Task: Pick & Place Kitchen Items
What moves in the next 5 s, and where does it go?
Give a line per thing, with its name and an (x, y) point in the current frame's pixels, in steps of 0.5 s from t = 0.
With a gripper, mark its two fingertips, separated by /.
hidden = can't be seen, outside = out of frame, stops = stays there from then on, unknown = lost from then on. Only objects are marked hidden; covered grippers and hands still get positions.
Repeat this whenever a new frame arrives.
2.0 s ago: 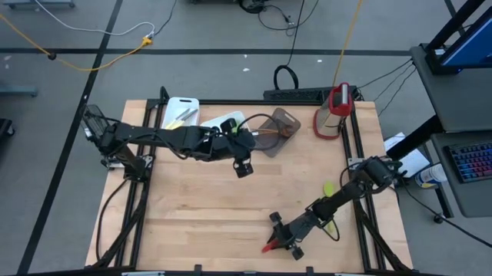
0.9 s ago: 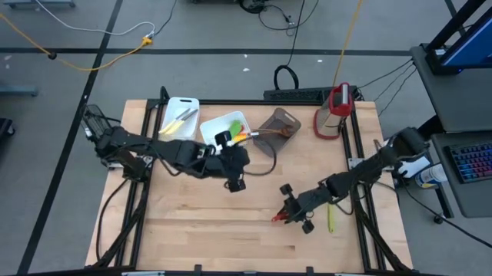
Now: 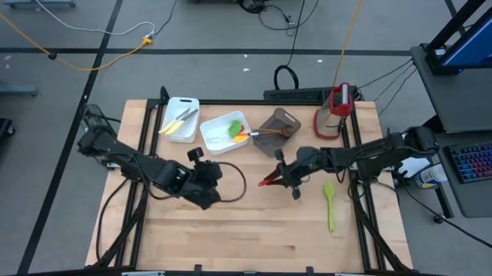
red spoon: (281, 180) (273, 152) (269, 136) (271, 133) (273, 132) stops
robot's right gripper: (266, 182)/(265, 179) (258, 155)/(257, 152) (254, 137)/(253, 134) (256, 132)/(255, 129) (256, 132)/(255, 127) (255, 131)/(254, 125) (251, 137)/(250, 131) (258, 171)/(256, 162) (284, 206)/(284, 198) (315, 219)/(319, 214) (329, 210)/(335, 207)

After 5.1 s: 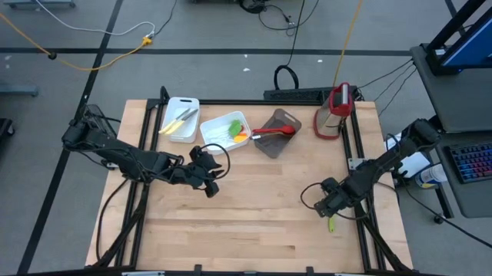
lime green spoon: (330, 204) (331, 205) (319, 200) (295, 188) (273, 175) (268, 167) (264, 160) (264, 157) (263, 153) (265, 148) (265, 138)
robot's left gripper: (223, 166)/(225, 170) (223, 166)/(225, 170) (223, 166)/(225, 170) (229, 164)/(231, 168) (244, 171)/(245, 177) (260, 167)/(262, 172) (264, 168)/(265, 173) (266, 160)/(268, 169) (266, 164)/(266, 166) (264, 169)/(265, 171) (265, 164)/(266, 166)
robot's right gripper: (329, 208)/(335, 205) (335, 205)/(338, 203) (327, 204)/(328, 203) (286, 195)/(286, 193) (269, 174)/(269, 173) (263, 164)/(264, 163) (261, 163)/(262, 161) (261, 160)/(261, 158) (261, 160)/(262, 157) (267, 165)/(269, 157) (270, 172)/(272, 164)

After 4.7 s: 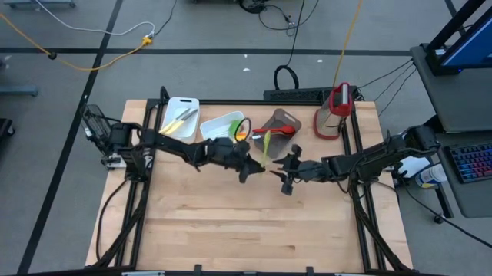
lime green spoon: (266, 146) (264, 132) (267, 128) (272, 129) (274, 132) (276, 135) (277, 137) stops
robot's left gripper: (264, 169)/(265, 170) (259, 150)/(261, 152) (261, 134)/(262, 134) (266, 144)/(267, 145) (262, 144)/(265, 145) (263, 138)/(265, 139) (266, 135)/(268, 138) (263, 134)/(266, 139) (250, 126)/(252, 132) (229, 124)/(231, 132) (202, 142)/(203, 150)
robot's right gripper: (270, 170)/(273, 162) (270, 173)/(272, 165) (268, 169)/(271, 161) (271, 170)/(274, 163) (272, 169)/(274, 163) (272, 163)/(274, 157) (272, 162)/(274, 156) (271, 163)/(275, 155) (278, 167)/(281, 159) (293, 169)/(294, 164) (300, 176)/(300, 176)

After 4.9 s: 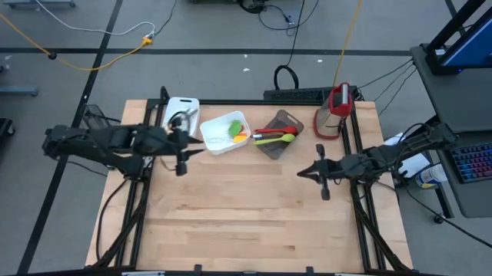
robot's left gripper: (205, 141)/(206, 148) (189, 144)/(190, 151) (181, 144)/(182, 152) (189, 151)/(190, 158) stops
robot's right gripper: (299, 173)/(299, 173) (306, 174)/(306, 174) (315, 171)/(315, 171) (317, 171)/(317, 171) (313, 174)/(313, 174) stops

